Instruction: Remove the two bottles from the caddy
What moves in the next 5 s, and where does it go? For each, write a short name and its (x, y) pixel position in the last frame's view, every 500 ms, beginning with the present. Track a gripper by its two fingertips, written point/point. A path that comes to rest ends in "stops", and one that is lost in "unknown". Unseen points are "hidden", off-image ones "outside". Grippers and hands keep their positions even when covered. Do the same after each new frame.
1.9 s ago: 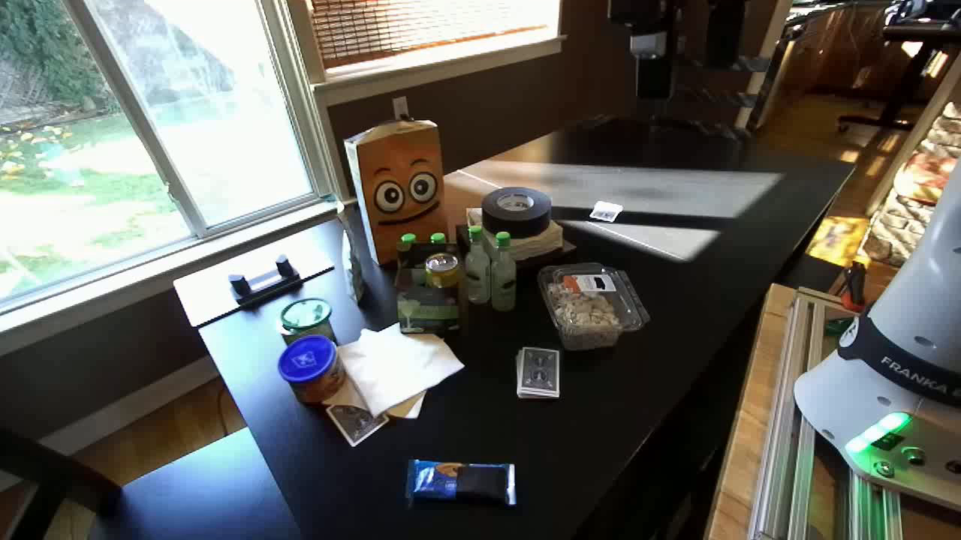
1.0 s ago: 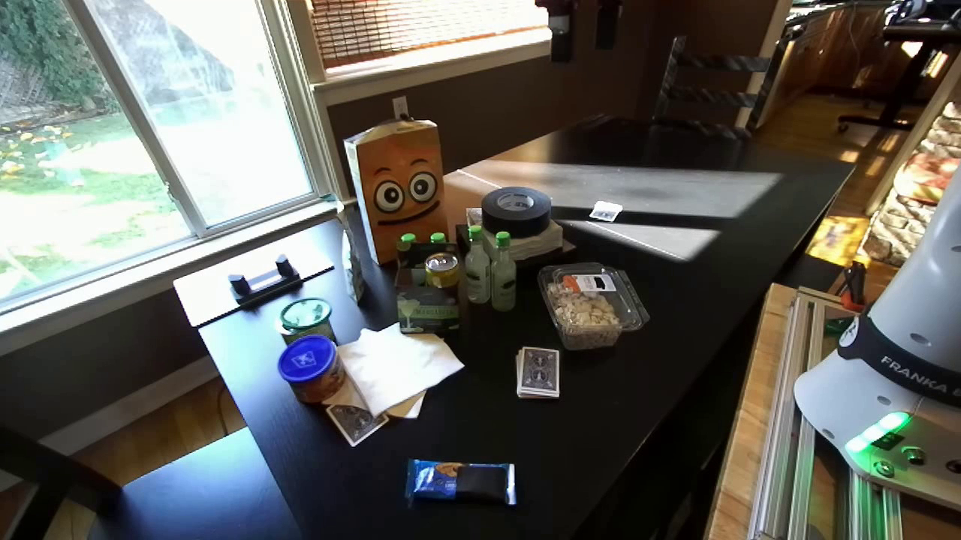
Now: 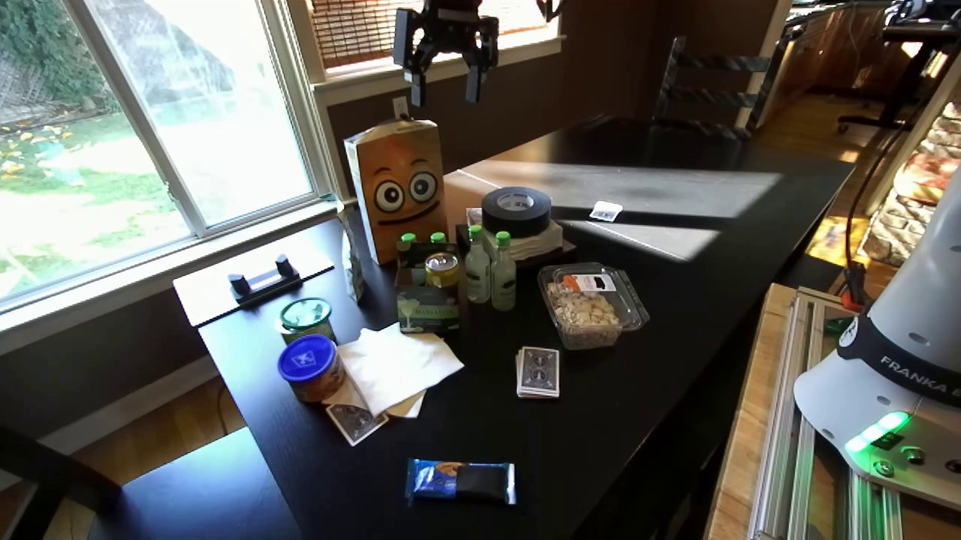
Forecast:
small bottle with green cap: (441, 273) (441, 273) (441, 273) (441, 273) (441, 273) (441, 273) (441, 273) (441, 273) (441, 273) (439, 273) (434, 245)
gripper: (471, 101)/(421, 105) (468, 170)/(420, 172) (454, 199)/(404, 202) (463, 217)/(412, 219) (466, 229)/(416, 229) (475, 228)/(427, 230) (463, 235)/(423, 236) (457, 244)/(429, 245) (448, 249)/(425, 249) (444, 250)/(430, 250) (443, 234)/(428, 235)

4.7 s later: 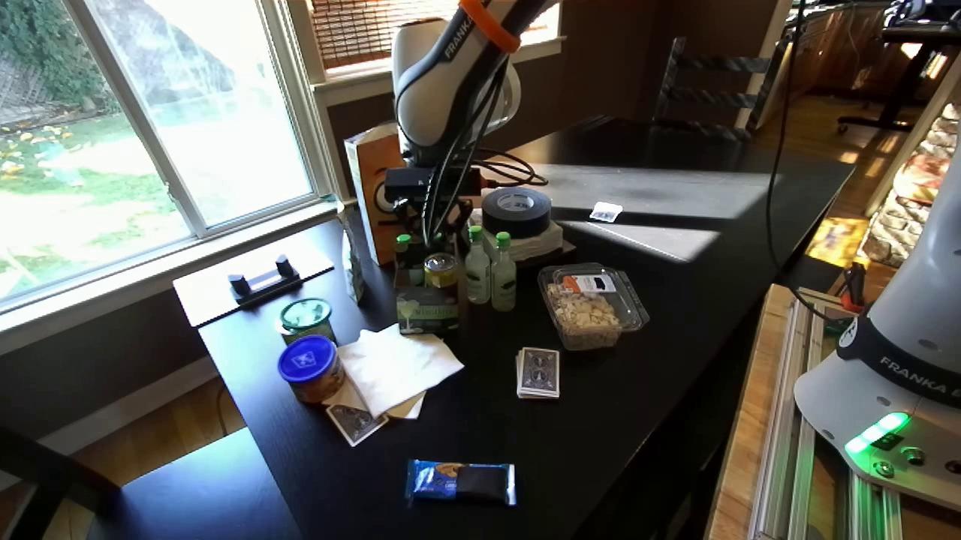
small bottle with green cap: (438, 273) (432, 231) (427, 191) (422, 178) (408, 208) (397, 243) (395, 258) stops
gripper: (444, 249)/(430, 250) (441, 216)/(425, 218) (430, 151)/(413, 151) (428, 138)/(412, 139) (412, 184)/(398, 185) (403, 216)/(389, 218) (399, 231)/(386, 233) (403, 224)/(379, 229) (400, 213)/(355, 221) (413, 231)/(365, 235) (431, 242)/(384, 244)

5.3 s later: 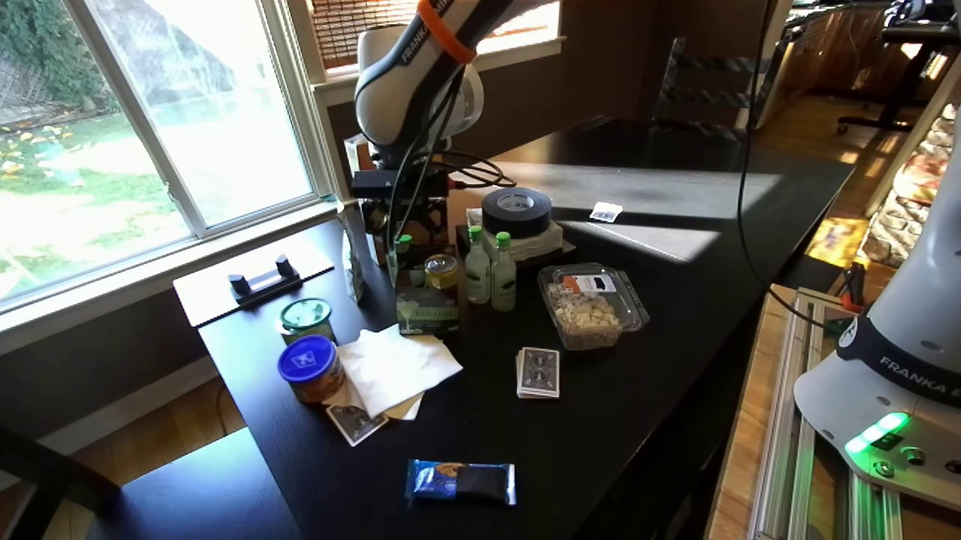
small bottle with green cap: (410, 279) (410, 279) (408, 271) (395, 220) (360, 198) (348, 234) (345, 265) (347, 286) (348, 294) stops
gripper: (431, 248)/(390, 250) (418, 254)/(401, 255) (413, 247)/(398, 248) (402, 190)/(385, 192) (360, 159)/(341, 162) (349, 203)/(332, 207) (348, 244)/(332, 248) (347, 261)/(332, 265) (350, 268)/(332, 273) (349, 241)/(304, 252) (325, 204)/(265, 220)

